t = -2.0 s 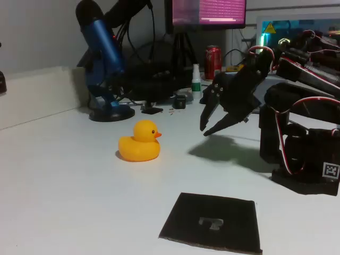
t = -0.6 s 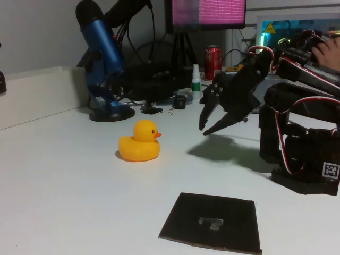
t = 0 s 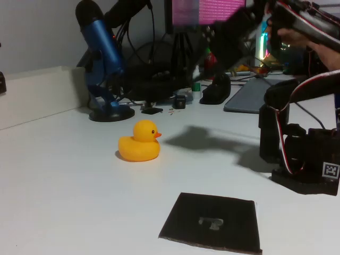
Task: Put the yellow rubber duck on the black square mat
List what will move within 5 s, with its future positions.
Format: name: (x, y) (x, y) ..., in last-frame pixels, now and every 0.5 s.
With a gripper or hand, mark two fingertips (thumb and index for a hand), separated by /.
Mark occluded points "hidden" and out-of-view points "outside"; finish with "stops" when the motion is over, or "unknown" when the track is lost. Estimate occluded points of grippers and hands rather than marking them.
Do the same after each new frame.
yellow rubber duck: (140, 142) (140, 142) (140, 142) (140, 142) (140, 142) (139, 142) (139, 143) (139, 143) (134, 128) (126, 110) (140, 127)
hand on the left: (279, 32)/(269, 23) (260, 25)/(253, 20) (255, 40)/(250, 38) (254, 48)/(248, 47) (255, 52)/(244, 51) (255, 54)/(242, 54) (254, 56)/(241, 56) (253, 57)/(241, 58) (256, 41)/(246, 41) (264, 35)/(254, 34) outside
hand on the right: outside outside (328, 9)/(312, 17) (324, 7)/(303, 16) (320, 9)/(301, 16) (317, 10)/(299, 17) (315, 12)/(298, 18) (313, 14)/(296, 19) (302, 51)/(297, 61) (300, 66)/(300, 78) outside
gripper: (185, 79)/(185, 78) (153, 56)/(153, 56) (148, 91)/(148, 91) (151, 109)/(149, 108) (159, 115)/(139, 107) (153, 130)/(132, 124) (152, 137)/(131, 132) (152, 138)/(132, 134) (149, 129)/(138, 126) (143, 96)/(132, 91) (138, 120)/(123, 116)

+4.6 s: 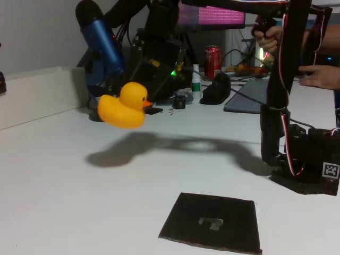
yellow rubber duck: (124, 107) (144, 132) (164, 158) (188, 184) (203, 206) (210, 208) (212, 200) (210, 194) (210, 188) (220, 184) (223, 186)
gripper: (139, 101)/(127, 96) (140, 124)/(124, 120) (170, 143)/(156, 141) (201, 164)/(189, 166) (210, 187)/(199, 193) (210, 187)/(199, 192) (222, 166)/(211, 172) (207, 161)/(195, 165) (213, 165)/(201, 171) (225, 159)/(215, 167) (226, 159)/(215, 166)

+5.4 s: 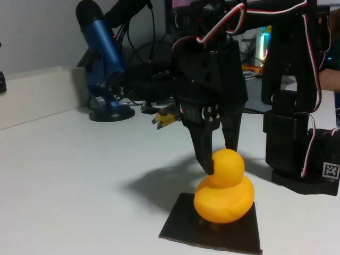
yellow rubber duck: (224, 189) (225, 194) (225, 197) stops
hand on the left: outside outside outside (281, 23)/(267, 16) (269, 20)/(259, 14) (270, 24)/(262, 21) outside outside outside outside outside
hand on the right: outside outside outside (309, 78)/(307, 84) (302, 79)/(300, 84) (301, 79)/(299, 84) (302, 80)/(299, 83) outside outside outside outside
gripper: (227, 164)/(217, 172) (234, 166)/(216, 184) (235, 155)/(214, 172) (174, 90)/(141, 81) (163, 58)/(150, 49) (178, 77)/(175, 75) (191, 114)/(188, 111) (192, 123)/(190, 120) (194, 131)/(191, 128) stops

